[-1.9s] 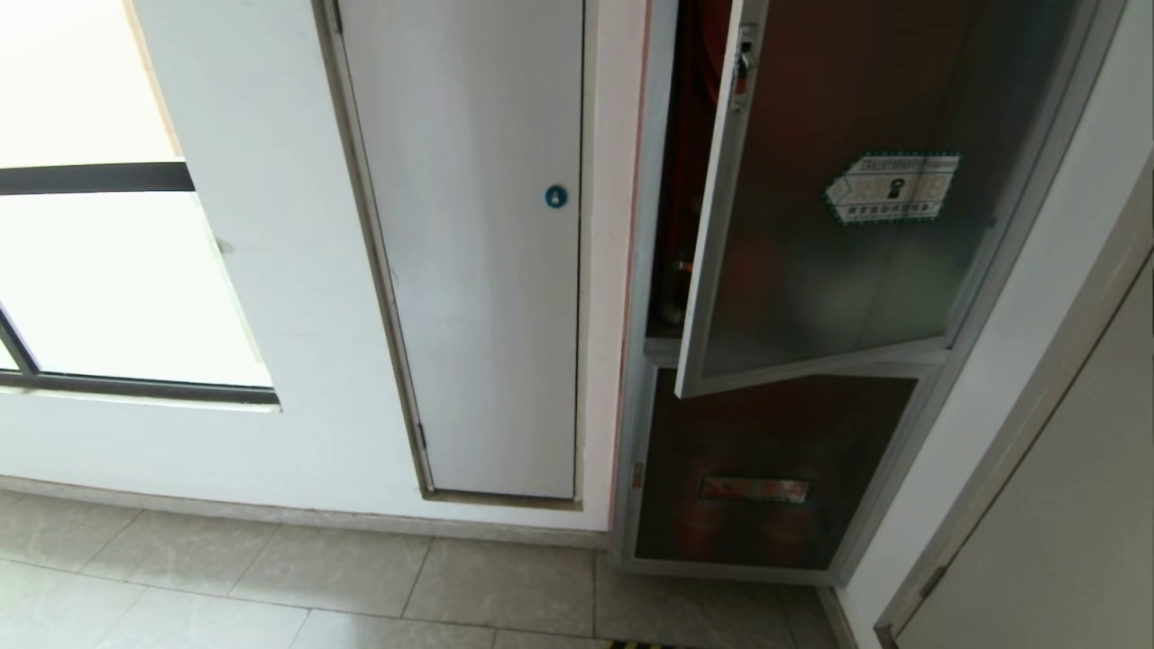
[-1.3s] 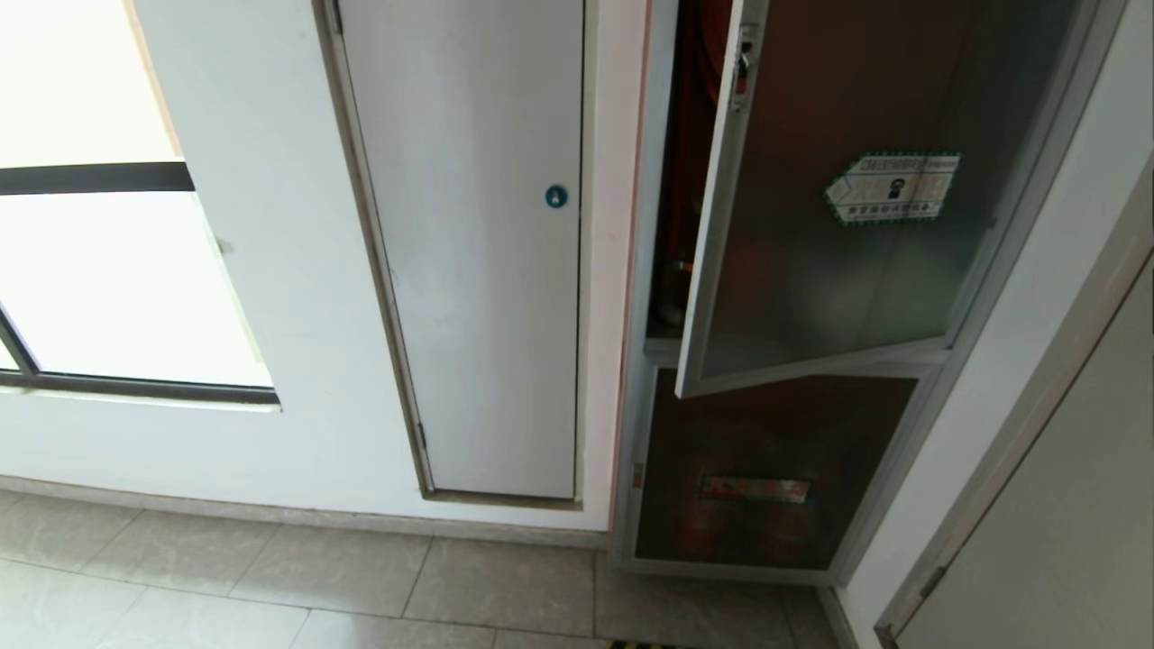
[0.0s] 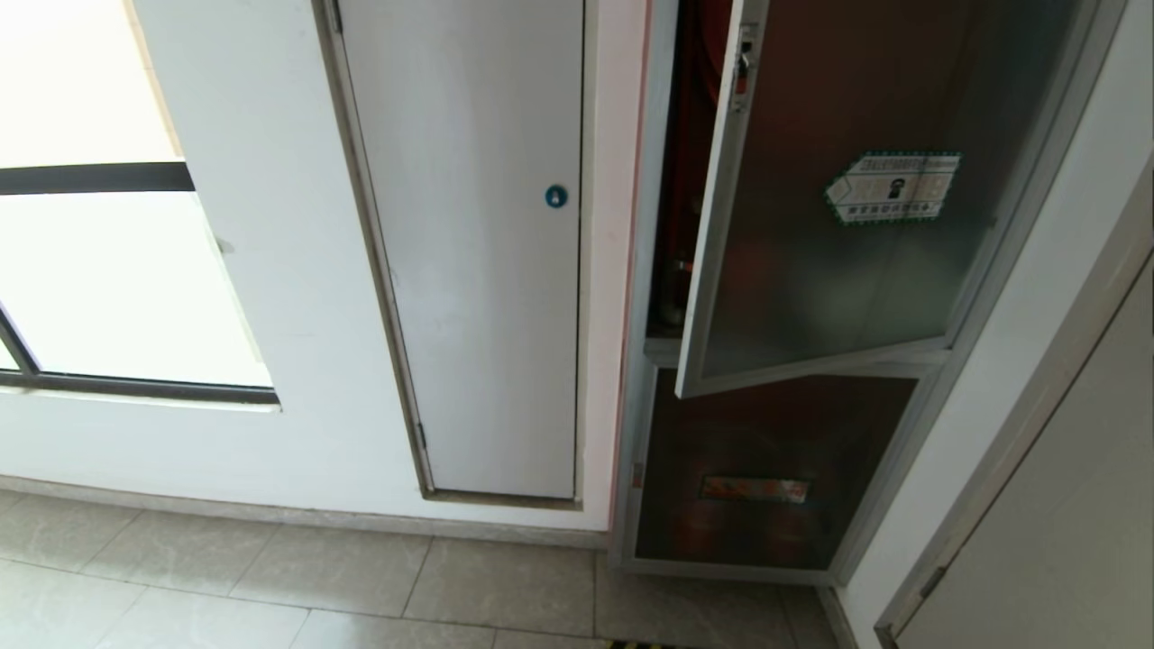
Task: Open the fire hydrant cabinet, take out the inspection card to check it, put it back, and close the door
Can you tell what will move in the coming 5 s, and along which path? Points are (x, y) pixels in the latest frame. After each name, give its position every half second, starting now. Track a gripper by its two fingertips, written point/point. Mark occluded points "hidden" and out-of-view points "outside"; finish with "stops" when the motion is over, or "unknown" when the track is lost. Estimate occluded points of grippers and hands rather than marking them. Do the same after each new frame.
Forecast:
glass fire hydrant cabinet door: (869, 173) (869, 173) (872, 174) (888, 182) (928, 201) (970, 236) (1003, 306) (1061, 490) (1087, 568) stops

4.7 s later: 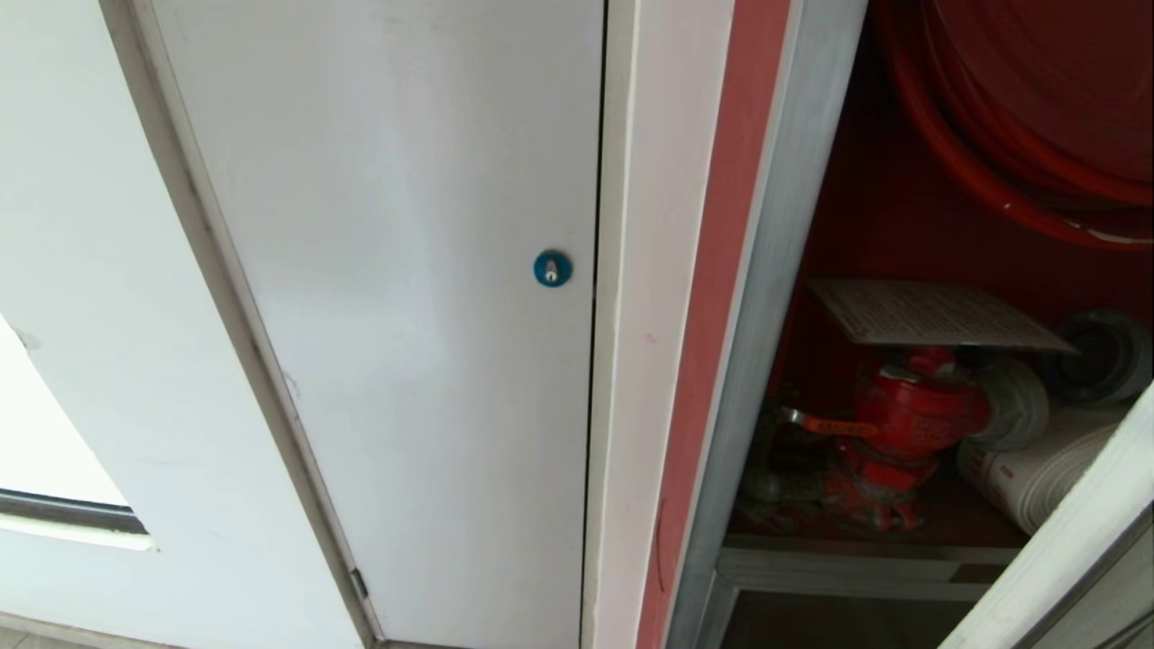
glass fire hydrant cabinet door: (1087, 568) (1087, 568) (1087, 568) (1087, 568) (1087, 568) (1087, 568) (1087, 568) (1054, 462) (1013, 368) (989, 323) (975, 302)
black gripper with white tips: outside outside outside outside outside outside outside (1071, 415)/(1075, 427) (959, 370)/(960, 382) (866, 326)/(866, 335) (829, 298)/(829, 307)

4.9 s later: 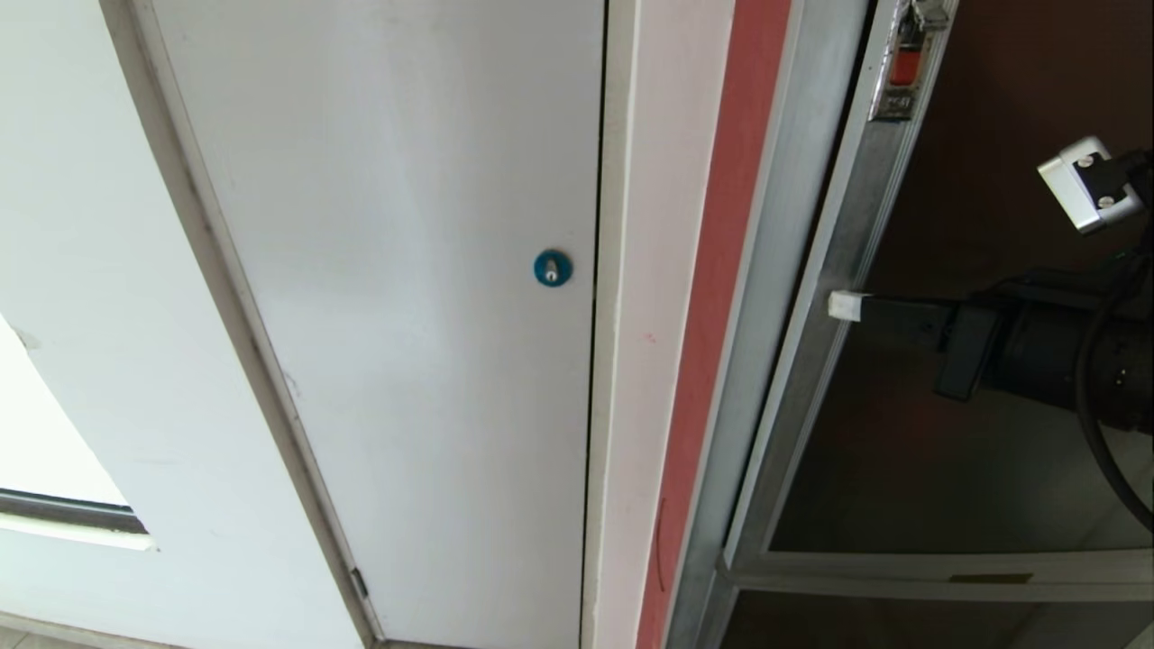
black gripper with white tips: (831, 299)/(831, 308) (811, 291)/(811, 300) (804, 285)/(804, 294) (815, 271)/(815, 280) (859, 242)/(858, 251) (903, 212)/(901, 221) outside outside outside (884, 0)/(884, 7) (883, 19)/(882, 27)

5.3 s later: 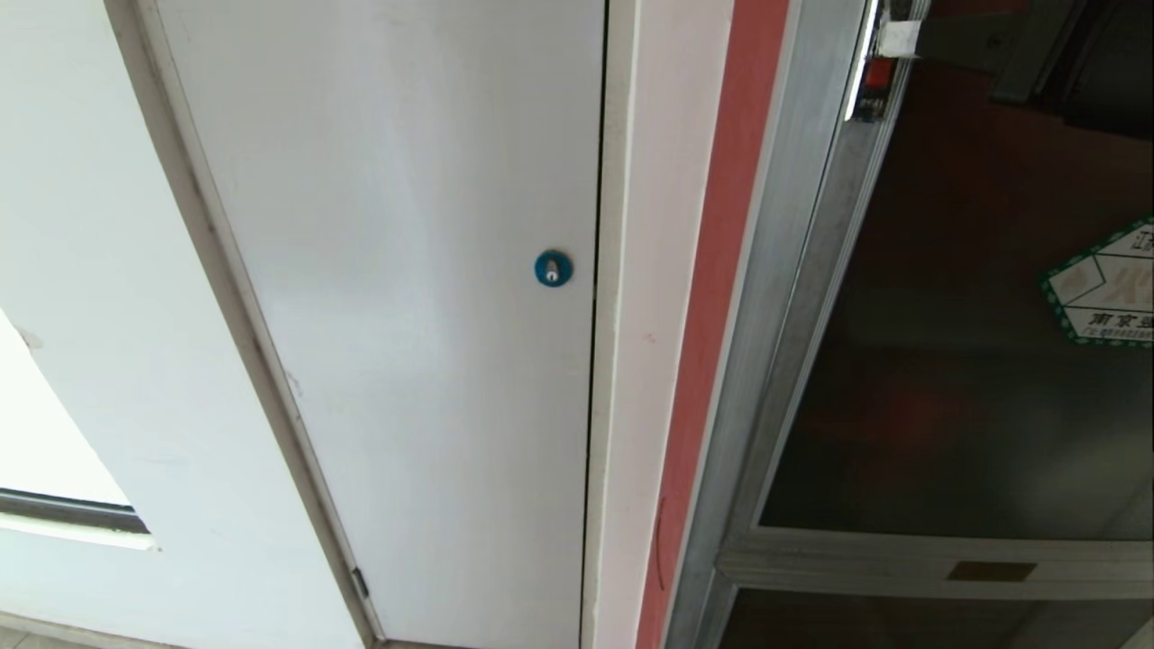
black gripper with white tips: (882, 34)/(880, 43) (881, 41)/(879, 50) (869, 58)/(867, 67) (883, 55)/(881, 64) (968, 43)/(966, 52) (1102, 67)/(1100, 76) outside outside outside outside outside

